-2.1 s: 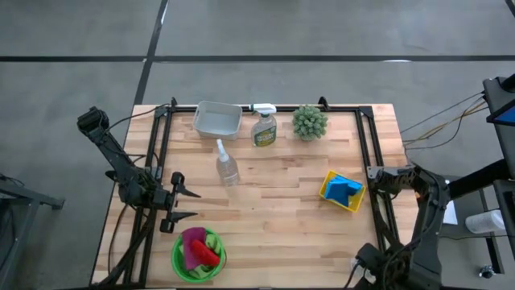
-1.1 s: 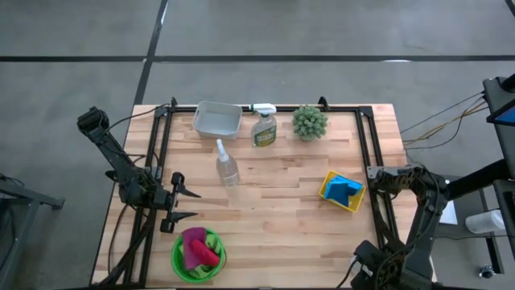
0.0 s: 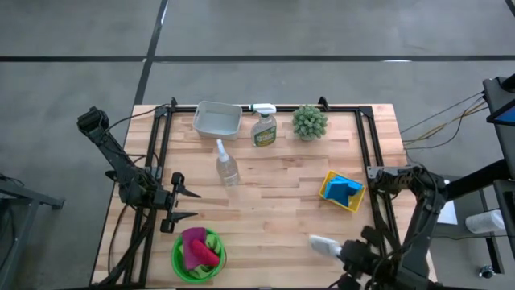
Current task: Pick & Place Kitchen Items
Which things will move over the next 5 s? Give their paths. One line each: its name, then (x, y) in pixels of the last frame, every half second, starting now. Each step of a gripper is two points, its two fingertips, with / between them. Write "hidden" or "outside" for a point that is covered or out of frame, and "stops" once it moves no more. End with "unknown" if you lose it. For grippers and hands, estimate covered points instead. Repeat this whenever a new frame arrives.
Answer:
small white bottle: (328, 247) (296, 243) (263, 239) (239, 231) (246, 209) (253, 186) (261, 173) (273, 172) (282, 171) stops
robot's right gripper: (337, 253)/(340, 248) (302, 226)/(305, 220) (270, 234)/(271, 228) (252, 239)/(251, 233) (242, 236)/(242, 230) (262, 196)/(262, 190) (272, 168)/(273, 163) (284, 164)/(284, 159) (289, 170)/(289, 166) (282, 170)/(284, 158) (251, 166)/(253, 147)

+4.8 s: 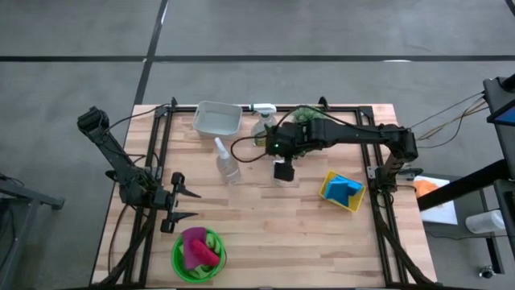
spray bottle with green label: (264, 127) (264, 127) (264, 127) (264, 127) (264, 127) (264, 127) (264, 127) (264, 125) (259, 115) (249, 101) (219, 98)
robot's left gripper: (201, 198)/(198, 214) (200, 197)/(197, 214) (204, 185)/(203, 201) (216, 149)/(218, 165) (239, 110)/(241, 125) (254, 96)/(255, 110) (258, 97)/(258, 110) (258, 101)/(259, 110) (255, 99)/(255, 102) (236, 83)/(238, 85) (208, 82)/(209, 84)
robot's right gripper: (275, 166)/(278, 149) (227, 181)/(225, 158) (264, 192)/(263, 170) (285, 198)/(285, 177) (283, 201)/(283, 182) stops

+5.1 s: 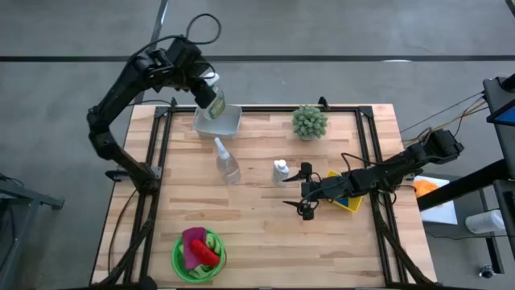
spray bottle with green label: (212, 98) (205, 107) (204, 112) stops
robot's left gripper: (203, 82)/(205, 85) (193, 89)/(195, 91) (193, 94)/(195, 96) (191, 93)/(196, 97) (191, 92)/(196, 96) (189, 82)/(195, 87) (205, 112)/(205, 120) (221, 138)/(217, 145) (225, 135)/(221, 143) (228, 140)/(217, 156) (227, 143)/(217, 157)

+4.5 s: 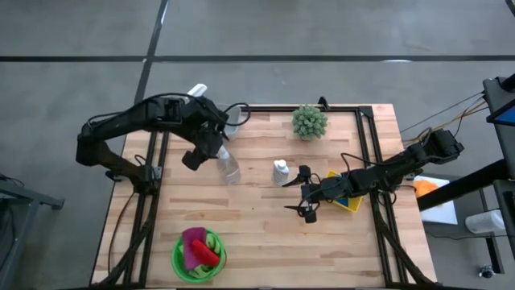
robot's left gripper: (228, 140)/(217, 156) (227, 143)/(217, 157) (225, 146)/(221, 151) (224, 145)/(222, 147) (223, 145)/(222, 146) (224, 140)/(221, 151) (223, 142)/(218, 155) (221, 144)/(218, 158) (222, 139)/(219, 152) (222, 139)/(218, 153) (219, 134)/(217, 147)

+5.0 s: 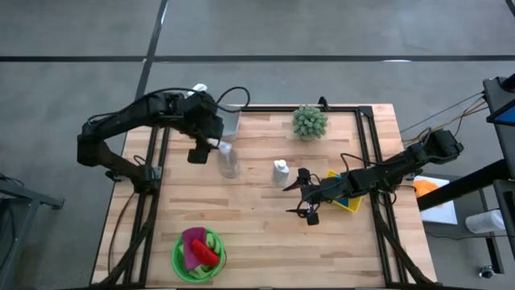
clear spray bottle: (228, 160) (228, 160) (228, 160) (228, 159) (229, 157) (229, 152) (225, 134) (221, 117) (218, 109) (216, 115) (215, 115)
robot's left gripper: (219, 134)/(217, 147) (222, 129)/(219, 145) (221, 126)/(219, 148) (220, 131)/(217, 152) (219, 138)/(217, 148) (216, 142)/(216, 145) (214, 128)/(214, 131) (203, 103)/(205, 106) (203, 102)/(205, 104) (201, 107)/(203, 109) (199, 105)/(203, 109)

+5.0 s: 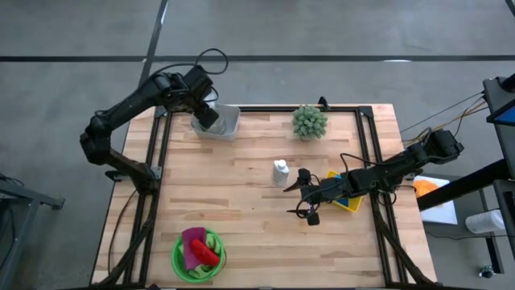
robot's left gripper: (199, 105)/(203, 109) (198, 103)/(202, 107) (204, 93)/(207, 99) (213, 126)/(213, 133) (214, 157)/(212, 169) (215, 155)/(210, 178) (214, 157)/(208, 180) (209, 155)/(204, 178) (207, 162)/(203, 183) (207, 159)/(206, 180) (208, 160)/(206, 181)
robot's right gripper: (286, 210)/(284, 192) (286, 210)/(284, 192) (286, 210)/(284, 192) (281, 207)/(279, 188) (273, 187)/(277, 168) (265, 180)/(270, 161) (275, 177)/(279, 158) (256, 192)/(256, 170) (284, 179)/(288, 161) (283, 174)/(289, 157) (280, 168)/(286, 151)

